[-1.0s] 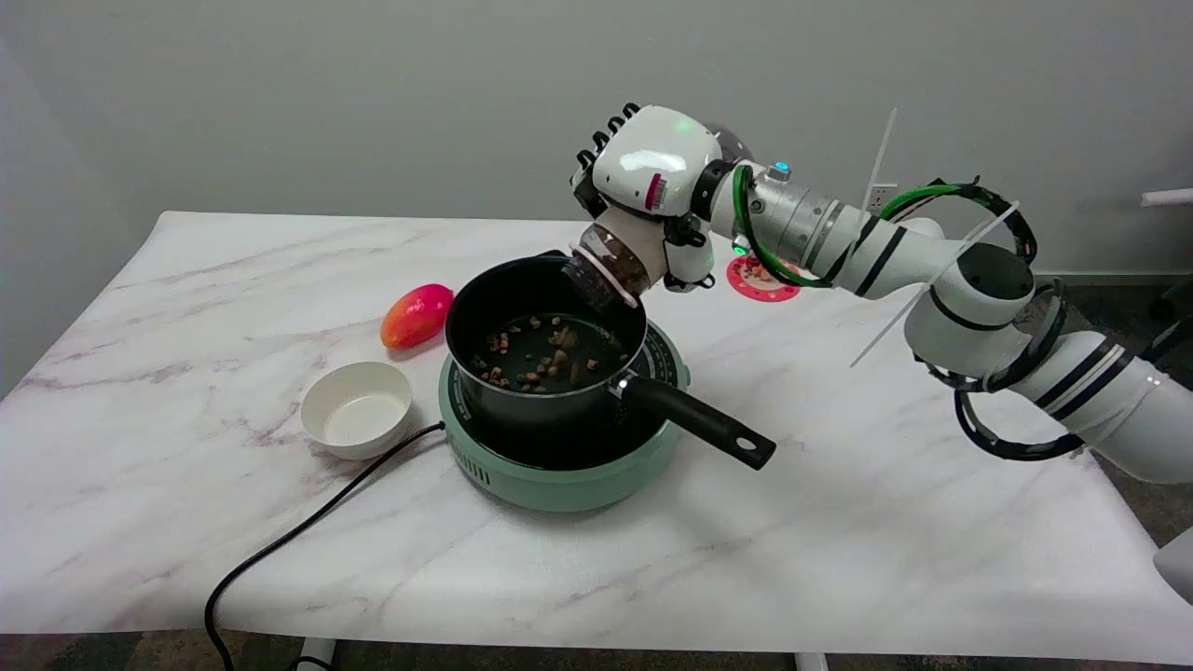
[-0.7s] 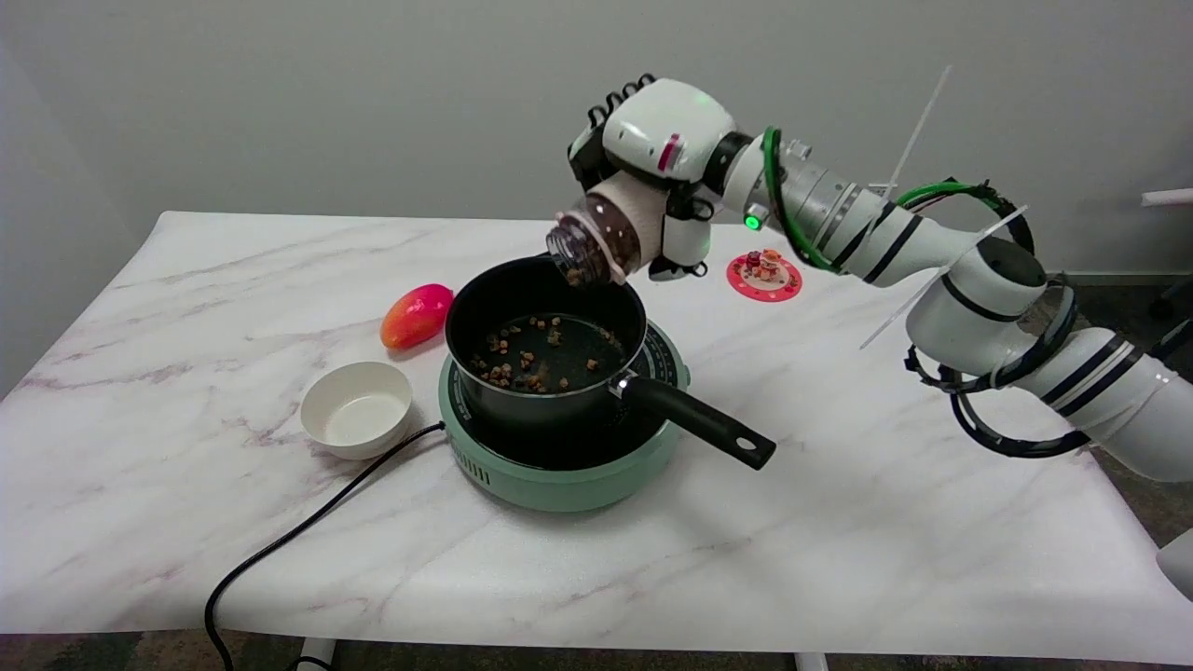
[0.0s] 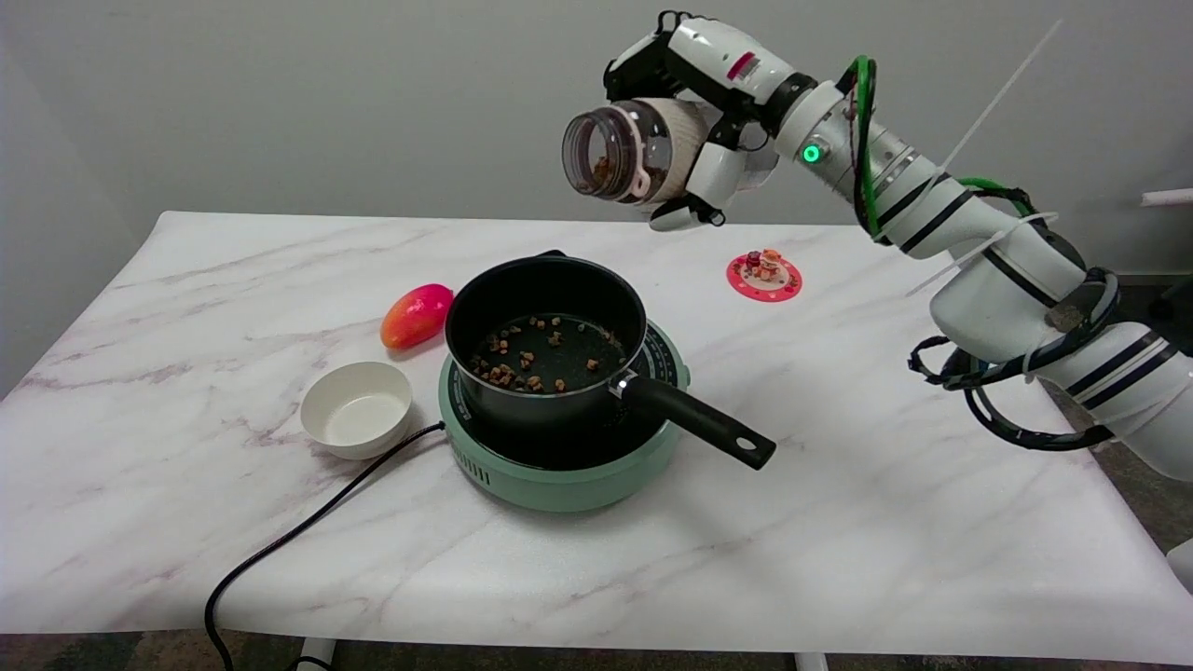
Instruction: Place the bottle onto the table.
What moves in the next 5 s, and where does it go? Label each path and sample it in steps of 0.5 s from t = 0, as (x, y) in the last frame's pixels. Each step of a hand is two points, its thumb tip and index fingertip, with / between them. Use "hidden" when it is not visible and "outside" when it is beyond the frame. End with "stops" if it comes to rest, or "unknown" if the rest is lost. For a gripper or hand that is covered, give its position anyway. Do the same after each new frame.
clear bottle with beige sleeve: (675, 153) (710, 155) (800, 183) (860, 240) (869, 273) (850, 278) (827, 278) (817, 282) (814, 288) (811, 295) (811, 300)
five-fingered robot hand: (652, 224)/(623, 112) (678, 216)/(678, 108) (764, 229)/(787, 153) (825, 265)/(861, 206) (833, 294)/(876, 237) (811, 297)/(856, 242) (786, 294)/(830, 241) (774, 295)/(820, 244) (772, 298)/(819, 251) (770, 302)/(818, 257) (772, 308)/(820, 261)

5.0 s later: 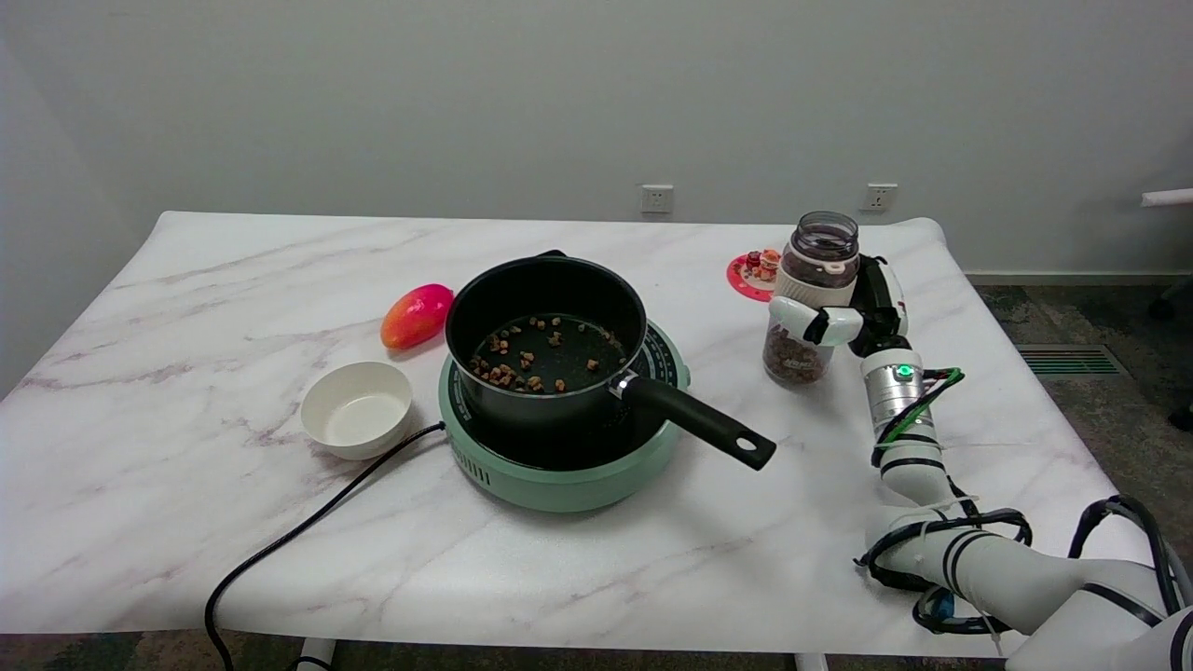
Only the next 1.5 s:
five-fingered robot hand: (772, 308)/(820, 261) (792, 337)/(818, 222) (835, 346)/(871, 224) (869, 352)/(913, 226)

